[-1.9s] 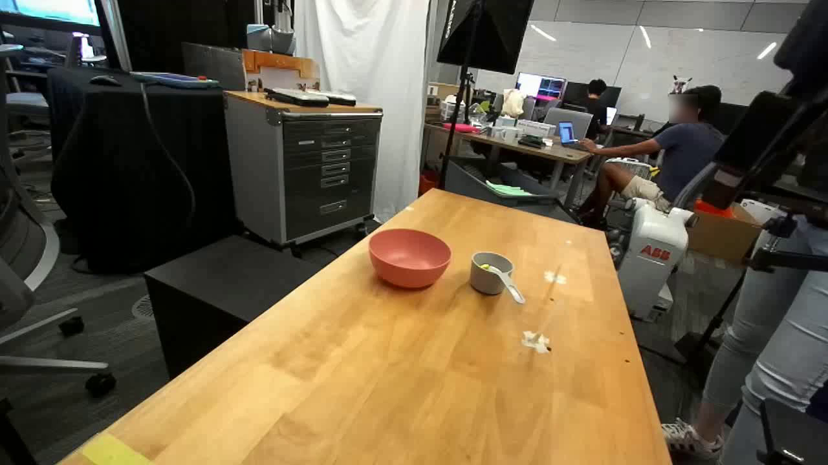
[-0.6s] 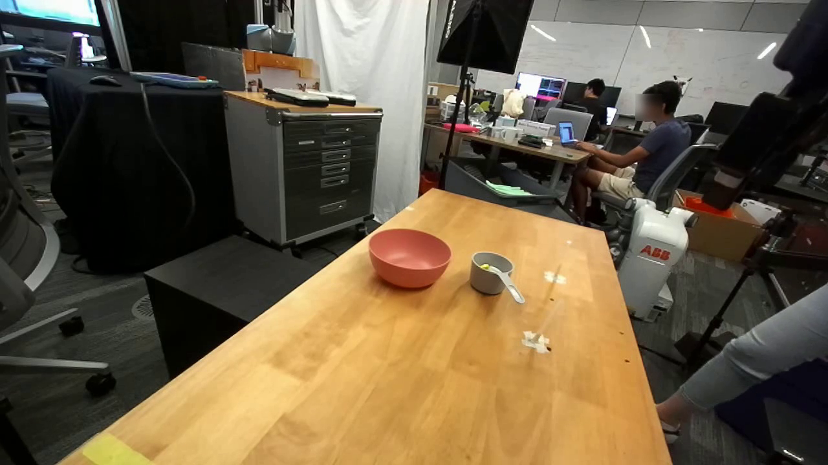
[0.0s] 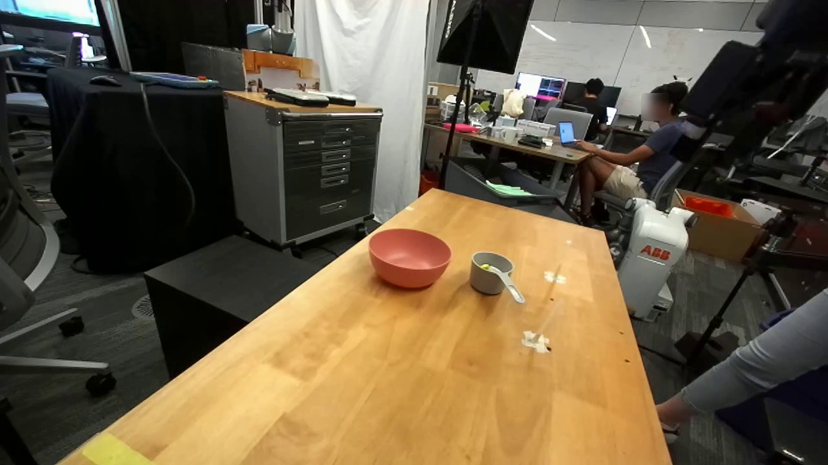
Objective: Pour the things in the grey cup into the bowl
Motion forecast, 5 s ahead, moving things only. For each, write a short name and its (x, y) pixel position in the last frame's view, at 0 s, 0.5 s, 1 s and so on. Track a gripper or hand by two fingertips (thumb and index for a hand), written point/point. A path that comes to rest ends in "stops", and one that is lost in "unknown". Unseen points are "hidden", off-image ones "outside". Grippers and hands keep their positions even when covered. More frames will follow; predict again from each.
gripper: (732, 153)/(680, 158) (702, 147)/(642, 148) (702, 147)/(641, 147) (702, 147)/(641, 147) (702, 147)/(641, 147) (702, 147)/(641, 147) (702, 147)/(641, 147) (702, 147)/(641, 147) (693, 143)/(633, 142) (651, 111)/(594, 105) (603, 122)/(553, 117)

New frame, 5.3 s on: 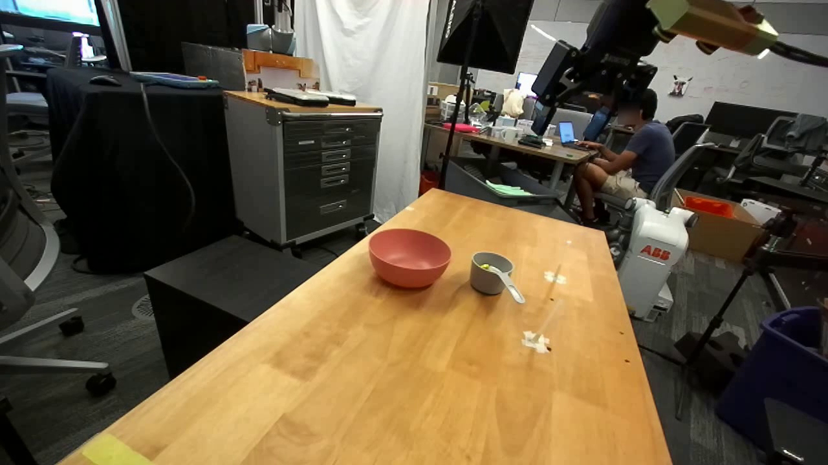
gripper: (587, 137)/(539, 133) (572, 167)/(526, 164) (566, 192)/(521, 192) (557, 211)/(514, 212) (548, 229)/(505, 230) (536, 255)/(494, 259) (534, 275)/(494, 282) (540, 287)/(500, 295) (538, 291)/(502, 299) (525, 294)/(508, 297) (521, 293)/(511, 295)

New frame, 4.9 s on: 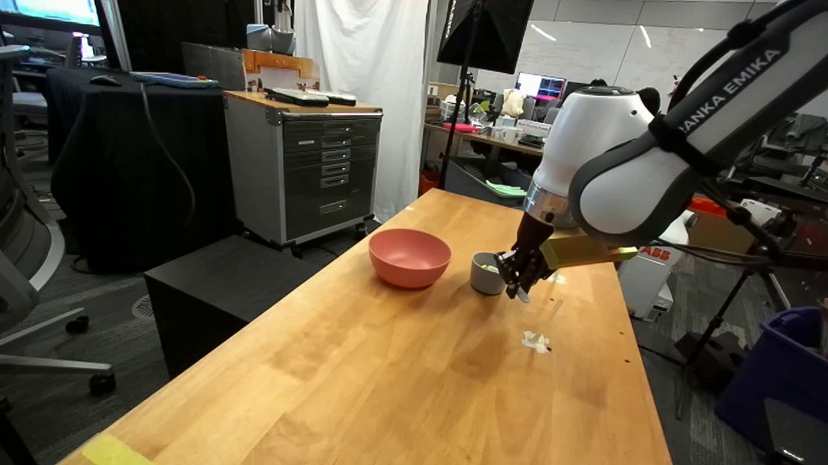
grey cup with handle: (494, 275) (498, 267) (504, 248) (504, 229) (496, 219) (489, 209) (484, 213) (482, 211) (481, 208) (478, 207) (473, 209)
small yellow and white pieces: (488, 270) (492, 262) (498, 243) (498, 225) (491, 215) (484, 206) (479, 209) hidden hidden hidden hidden
gripper: (521, 294)/(511, 295) (523, 288)/(513, 289) (529, 268)/(520, 269) (529, 238)/(520, 239) (520, 224)/(510, 227) (517, 224)/(507, 227) (512, 224)/(502, 229) (511, 225)/(501, 230) (506, 217)/(496, 222) (505, 219)/(496, 225) (498, 220)/(489, 227)

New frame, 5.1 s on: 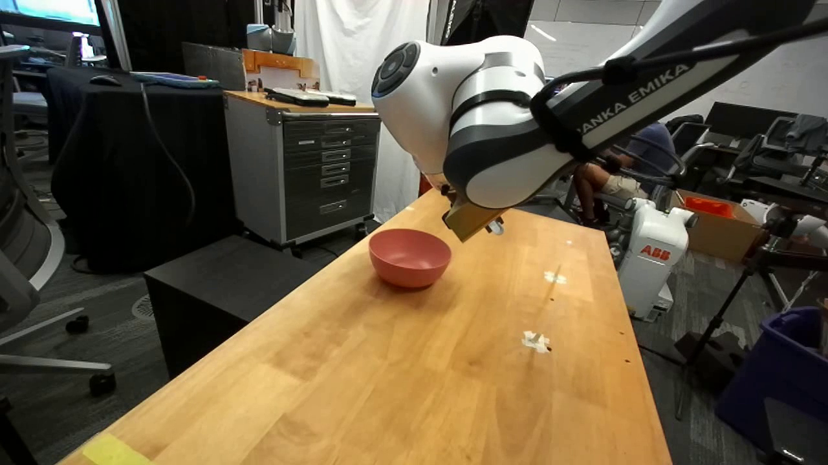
human hand: outside (798, 217)/(802, 236) (796, 217)/(800, 236) (795, 217)/(798, 237) (797, 217)/(799, 241) (792, 220)/(794, 244) (783, 225)/(782, 247) (780, 225)/(776, 248) (780, 224)/(775, 247) (777, 228)/(770, 249) (751, 238)/(761, 257)
gripper: (498, 220)/(489, 227) (501, 215)/(492, 222) (496, 218)/(487, 226) (493, 220)/(485, 228) (495, 220)/(487, 229) (500, 214)/(492, 223) (490, 219)/(482, 227) (476, 226)/(470, 235) stops

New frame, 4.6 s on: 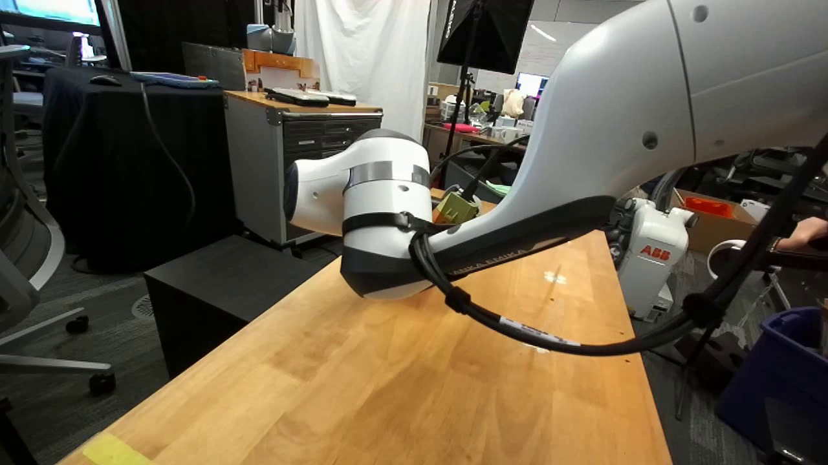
grey cup with handle: (461, 204) (461, 202) (463, 195) (466, 187) (469, 181) (470, 177) (469, 175) (467, 172) (466, 169) (465, 165) (461, 156)
human hand: (776, 229)/(768, 249) (745, 241)/(759, 259) (740, 243)/(758, 262) (738, 245)/(757, 264) (733, 246)/(755, 266) (722, 247)/(750, 269) (716, 252)/(747, 273) (713, 254)/(745, 276) outside outside outside
gripper: (481, 223)/(476, 232) (479, 221)/(473, 230) (482, 207)/(477, 216) (485, 203)/(480, 212) (488, 201)/(483, 211) (490, 195)/(485, 204) (488, 196)/(484, 205) (486, 195)/(482, 204) (486, 191)/(482, 200) (486, 189)/(482, 199) (482, 176)/(479, 185)

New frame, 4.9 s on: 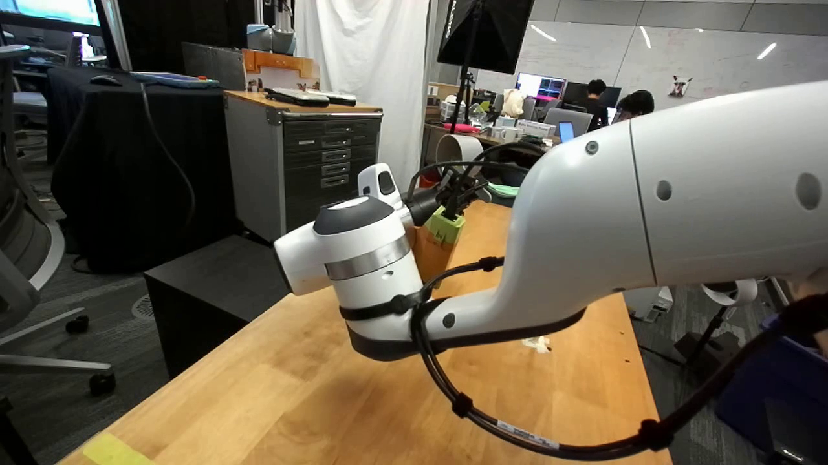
grey cup with handle: (462, 158) (459, 150) (457, 144) (455, 139) (453, 134) (451, 131) (449, 130) (449, 138) (455, 160) (461, 167) (446, 187)
gripper: (484, 180)/(480, 189) (480, 171)/(477, 180) (479, 165)/(476, 174) (480, 160)/(477, 169) (478, 153)/(476, 163) (476, 150)/(474, 159) (474, 148)/(473, 158) (473, 149)/(472, 159) (477, 181)/(474, 191) (491, 171)/(485, 180) (487, 188)/(479, 195)

